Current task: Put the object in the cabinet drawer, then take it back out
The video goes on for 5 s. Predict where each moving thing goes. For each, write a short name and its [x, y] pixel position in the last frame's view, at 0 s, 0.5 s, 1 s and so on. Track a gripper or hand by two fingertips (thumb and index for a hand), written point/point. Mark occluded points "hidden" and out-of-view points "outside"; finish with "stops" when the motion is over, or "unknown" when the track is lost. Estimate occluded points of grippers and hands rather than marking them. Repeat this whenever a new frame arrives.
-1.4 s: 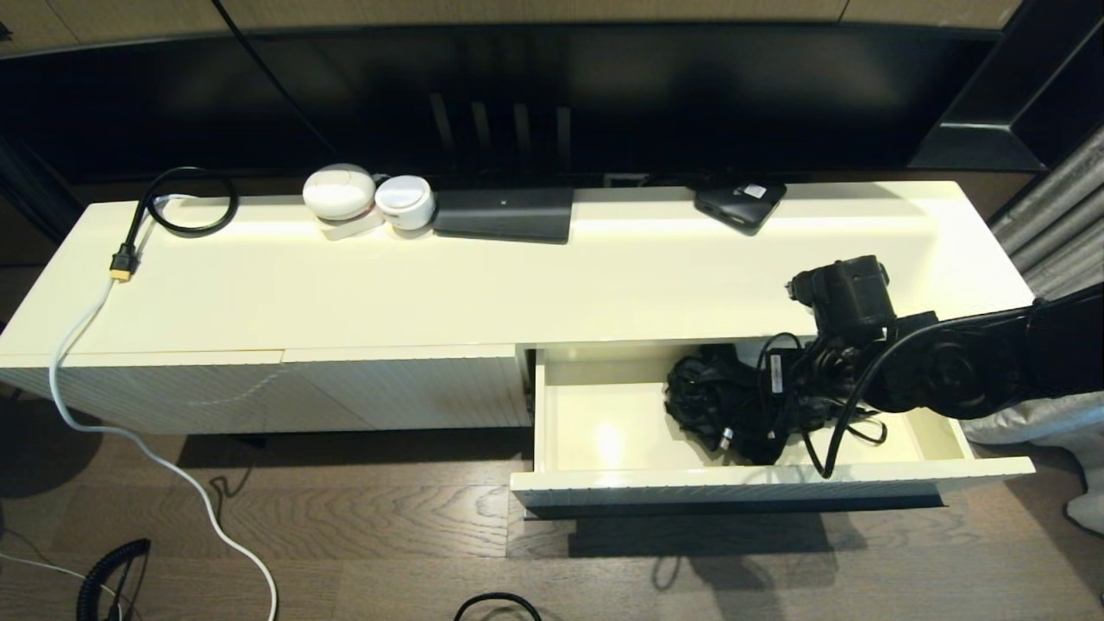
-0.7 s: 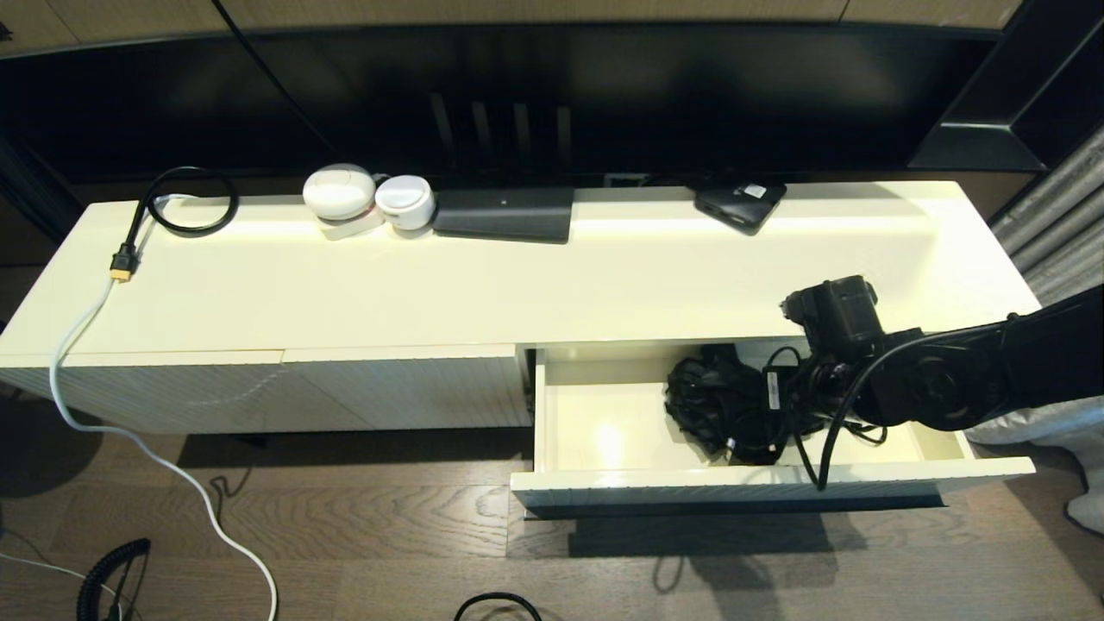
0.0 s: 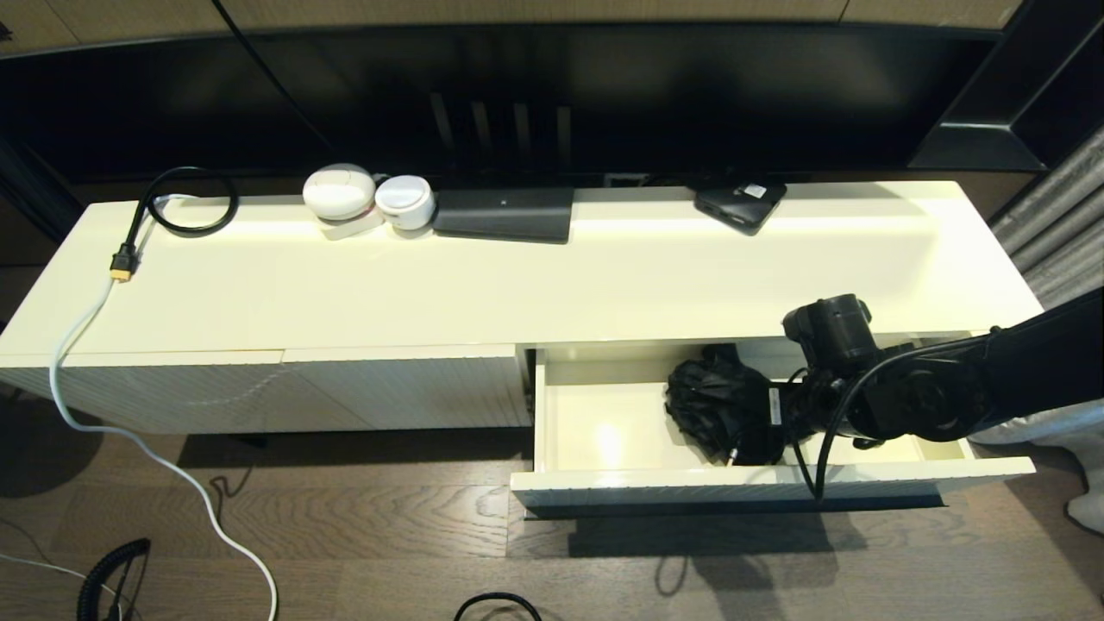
cream cabinet drawer: [754, 423] [754, 423] [754, 423] [754, 423] [754, 423] [754, 423] [754, 422] [752, 415] [748, 399] [745, 387] [742, 376]
black folded umbrella: [747, 407] [747, 407] [747, 407] [747, 407] [747, 407] [747, 407] [746, 407] [744, 399] [741, 381] [737, 366] [734, 352]
coiled black cable: [771, 421] [770, 421] [770, 421] [769, 421] [769, 421] [769, 421] [769, 420] [768, 412] [763, 393] [760, 378] [756, 363]
robot's right gripper: [786, 407]/[788, 408] [802, 380]/[804, 381] [830, 370]/[832, 369] [846, 468]/[847, 466] [833, 564]/[833, 562] [789, 551]/[789, 549] [766, 512]/[766, 510] [742, 470]/[742, 468] [734, 460]/[735, 458] [724, 439]/[724, 437] [711, 416]/[712, 414]

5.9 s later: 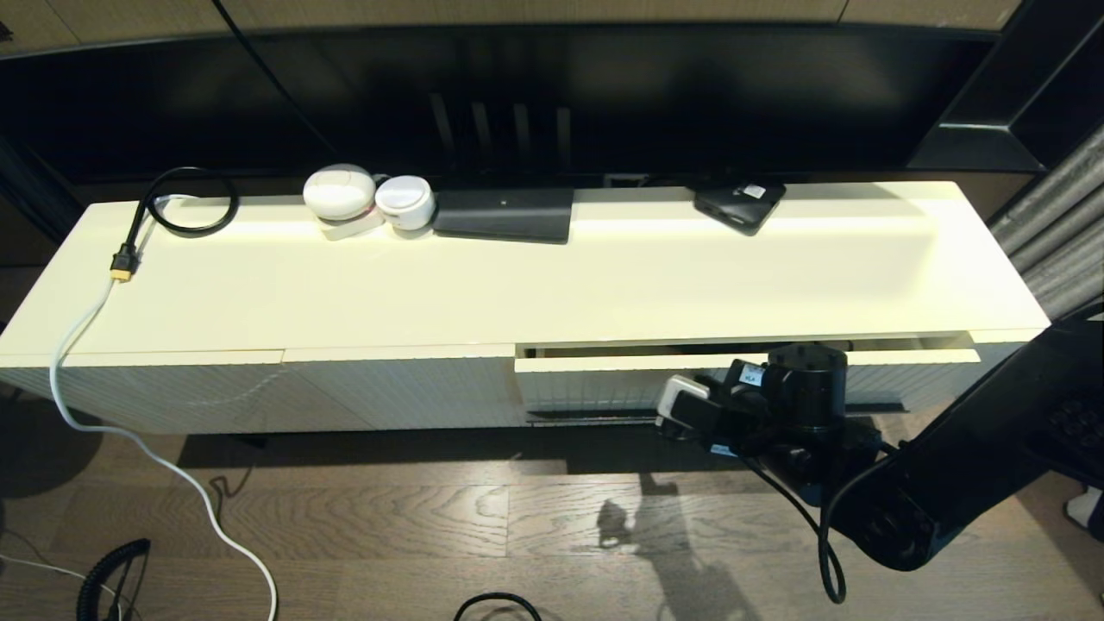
robot's right gripper: [693, 381]/[693, 380] [688, 366]/[689, 365] [709, 372]/[709, 371] [791, 388]/[792, 386] [962, 490]/[964, 487] outside [867, 535]/[867, 532] [765, 481]/[765, 478] [732, 519]/[732, 464] [723, 525]/[719, 451] [717, 514]/[716, 438]

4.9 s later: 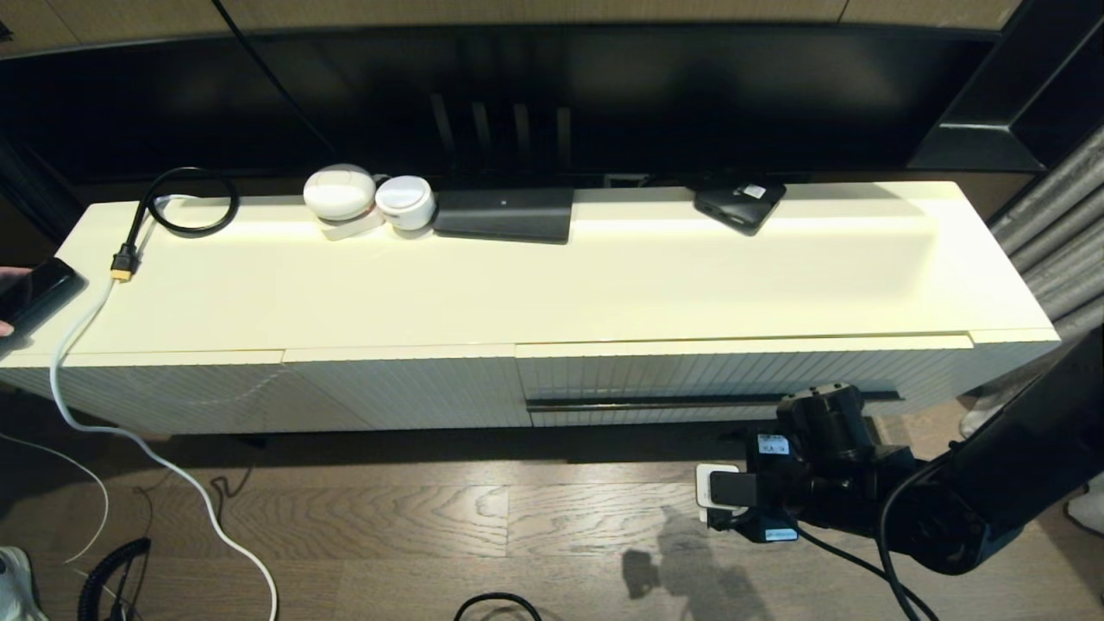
cream cabinet drawer: [733, 347] [733, 347] [733, 347] [733, 347] [733, 347] [733, 347] [733, 347] [737, 358] [741, 373] stops
coiled black cable: hidden hidden hidden hidden hidden hidden hidden [752, 357] [756, 371] stops
human hand: [10, 330]/[31, 271] [38, 333]/[42, 268] [34, 331]/[41, 278] outside outside outside outside outside outside outside outside
robot's right gripper: [718, 517]/[717, 440] [708, 499]/[709, 426] [702, 488]/[704, 417] [696, 473]/[699, 404] [693, 464]/[697, 396] [694, 463]/[697, 397] [699, 471]/[702, 405] [708, 493]/[708, 424] [720, 520]/[717, 446] [735, 526]/[731, 447] [816, 560]/[805, 454]

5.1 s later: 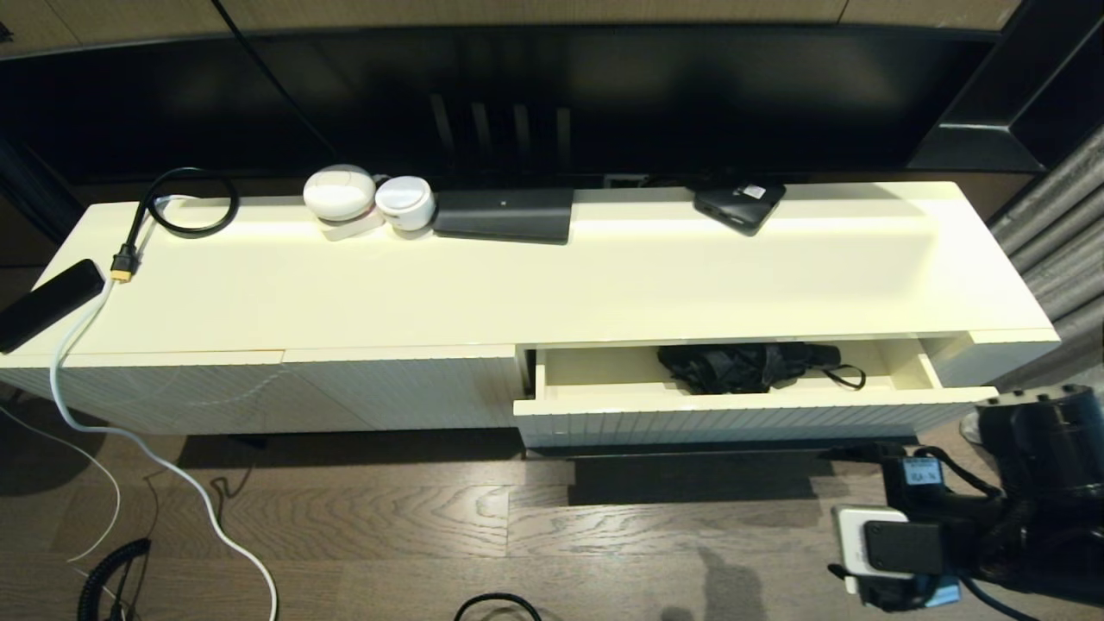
cream cabinet drawer: [743, 379] [743, 379] [743, 379] [743, 379] [743, 379] [743, 379] [743, 379] [745, 386] [748, 397] [752, 410] [756, 426]
black folded umbrella: [737, 355] [737, 355] [737, 355] [737, 355] [737, 355] [737, 355] [737, 355] [738, 363] [741, 379] [745, 393] [750, 411]
coiled black cable: [759, 379] [759, 379] [759, 379] [759, 379] [759, 379] [759, 379] [759, 379] [761, 392] [763, 411] [767, 426] [772, 445]
robot's right gripper: [836, 575]/[824, 463] [906, 572]/[911, 446] [853, 479]/[860, 414] [815, 403]/[815, 401] [781, 397]/[781, 395] [760, 374]/[760, 372] [757, 383]/[757, 381] [760, 397]/[760, 395] [773, 425]/[773, 424] [784, 458]/[784, 457] [795, 487]/[795, 485]

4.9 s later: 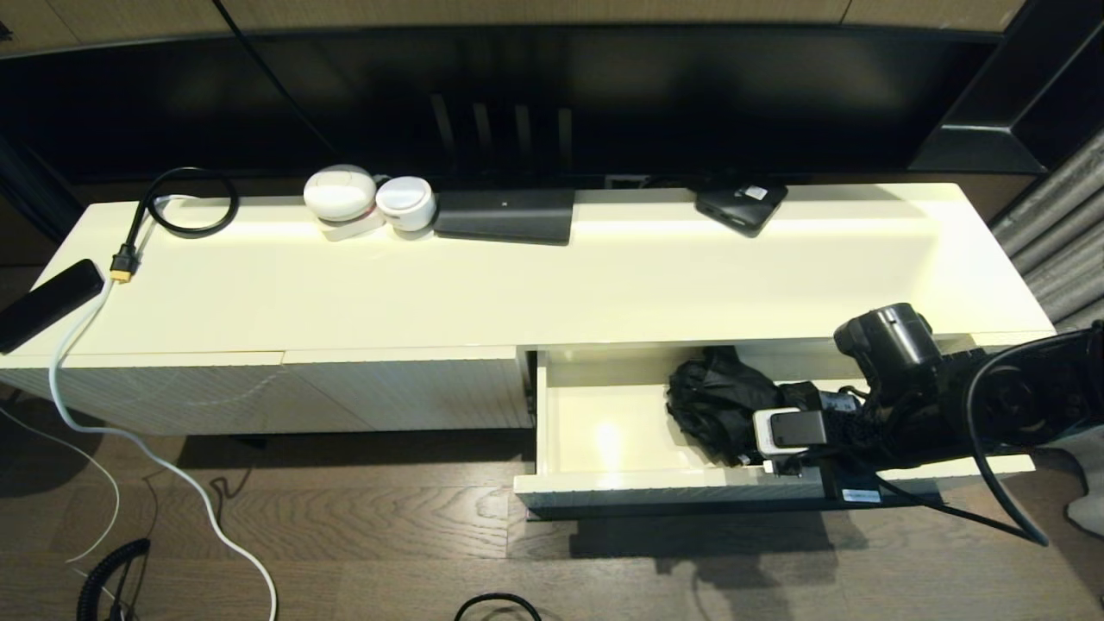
cream cabinet drawer: [756, 423] [759, 436] stops
black folded umbrella: [749, 407] [753, 420] [757, 433] stops
coiled black cable: [771, 442] [776, 456] [780, 471] stops
robot's right gripper: [796, 484]/[795, 482] [803, 508]/[802, 506] [811, 525]/[810, 522] [812, 508]/[811, 506] [868, 471]/[867, 469] [922, 434]/[922, 431] [891, 433]/[886, 395] [864, 438]/[845, 373] [855, 451]/[832, 377] [852, 454]/[833, 377] [854, 479]/[833, 400]

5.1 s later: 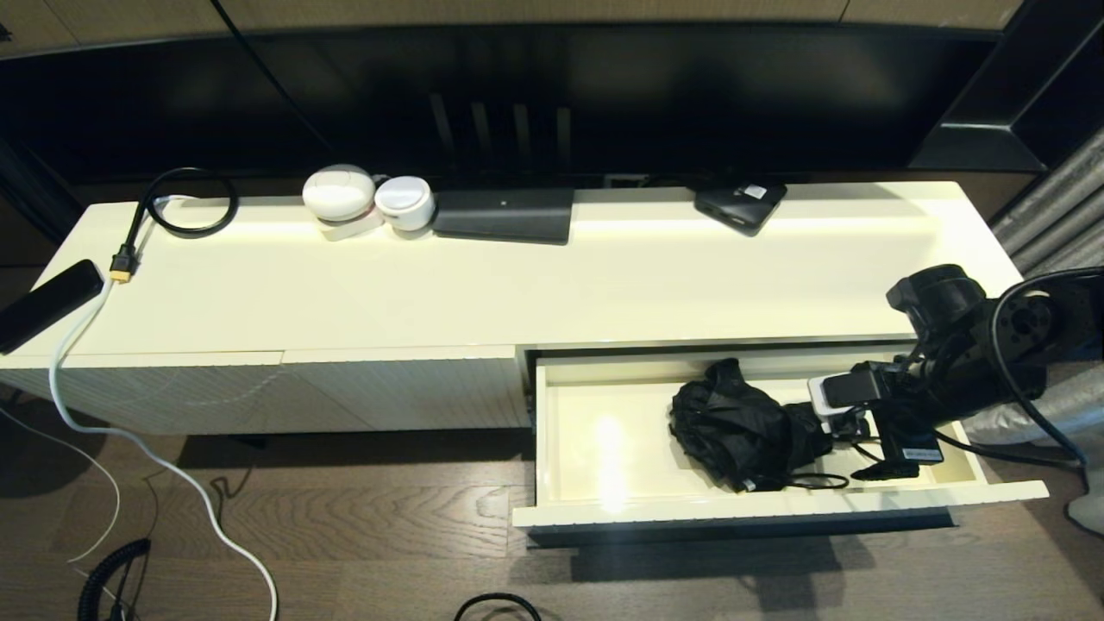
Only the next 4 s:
robot's right gripper: [854, 480]/[833, 401] [847, 474]/[827, 397] [839, 470]/[820, 396] [835, 471]/[817, 398] [829, 468]/[812, 398] [819, 460]/[803, 391] [817, 457]/[801, 389] [811, 454]/[796, 387] [804, 453]/[788, 385]

